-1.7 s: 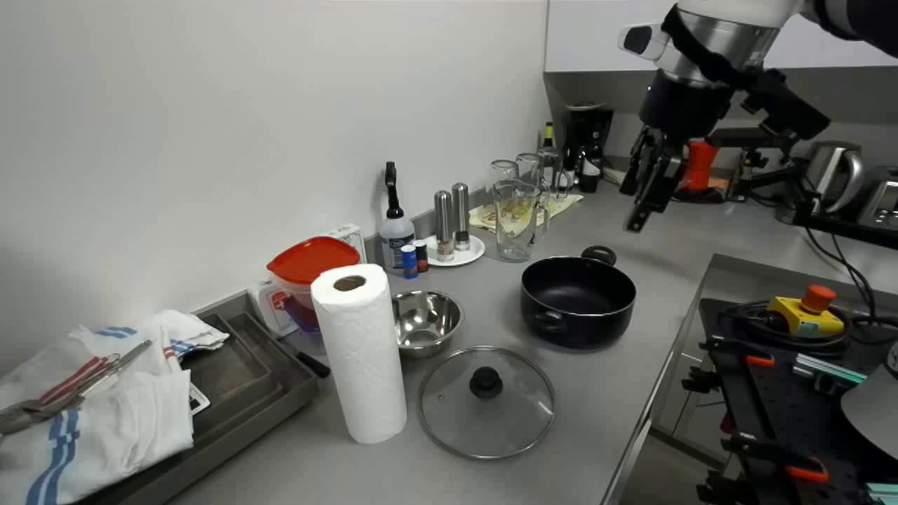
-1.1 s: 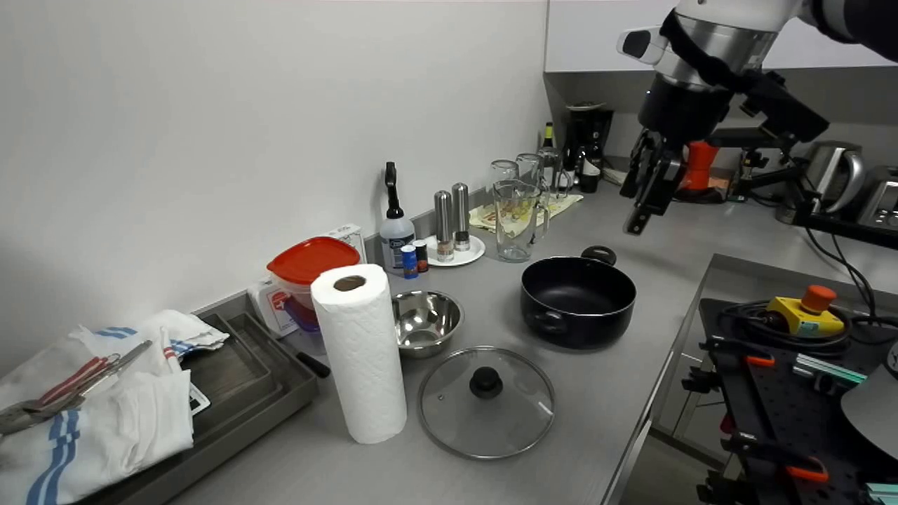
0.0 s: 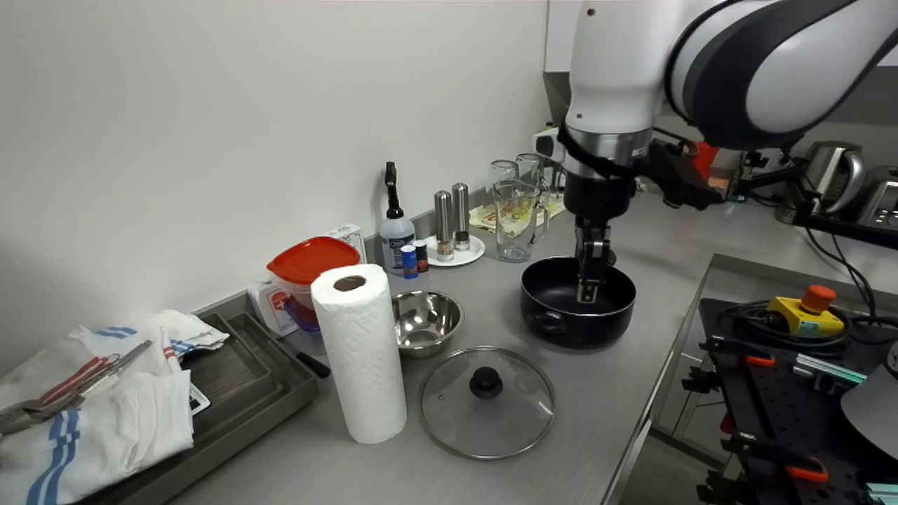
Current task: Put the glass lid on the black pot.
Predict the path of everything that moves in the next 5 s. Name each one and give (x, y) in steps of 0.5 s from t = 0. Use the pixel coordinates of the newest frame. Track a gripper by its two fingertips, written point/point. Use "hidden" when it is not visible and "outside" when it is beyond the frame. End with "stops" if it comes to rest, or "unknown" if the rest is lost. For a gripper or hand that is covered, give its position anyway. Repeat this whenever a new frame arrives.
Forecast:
glass lid with black knob: (487, 401) (487, 401) (487, 401) (487, 401) (487, 401) (487, 401) (486, 401) (486, 402) (491, 405) (500, 403) (509, 386)
gripper: (579, 260)/(582, 298) (535, 288)/(536, 325) (502, 308)/(500, 343) (489, 327)/(488, 361) (490, 344)/(493, 378) (488, 355)/(494, 389) (489, 366)/(494, 386) (489, 368)/(494, 385) (492, 372)/(497, 389) (500, 366)/(508, 384) (509, 349)/(517, 368)

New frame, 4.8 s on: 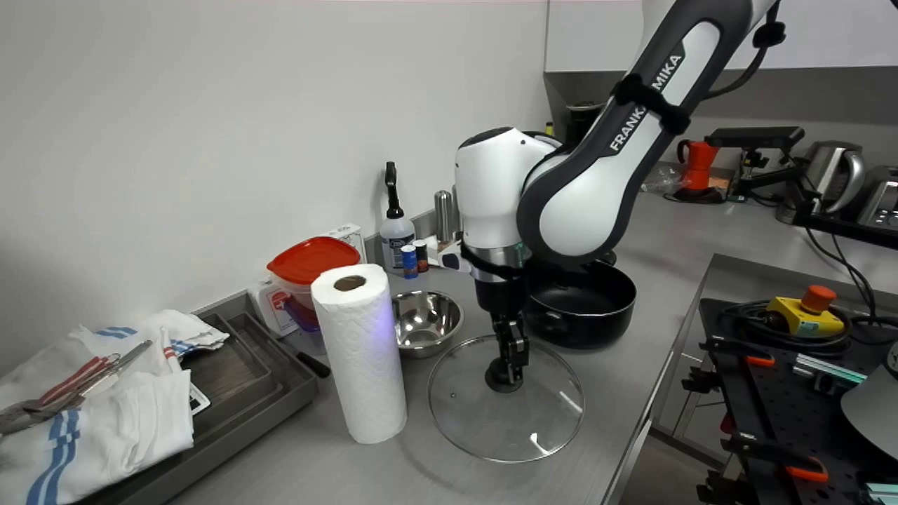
glass lid with black knob: (507, 397) (512, 370) (518, 342) (531, 322) (544, 302) (558, 291) (568, 285) (574, 284) stops
gripper: (506, 359)/(515, 377) (511, 333)/(519, 352) (521, 306)/(526, 322) (533, 284)/(534, 298) (551, 274)/(548, 284) (567, 264)/(561, 271) (578, 258)/(570, 264) (588, 259)/(578, 263) stops

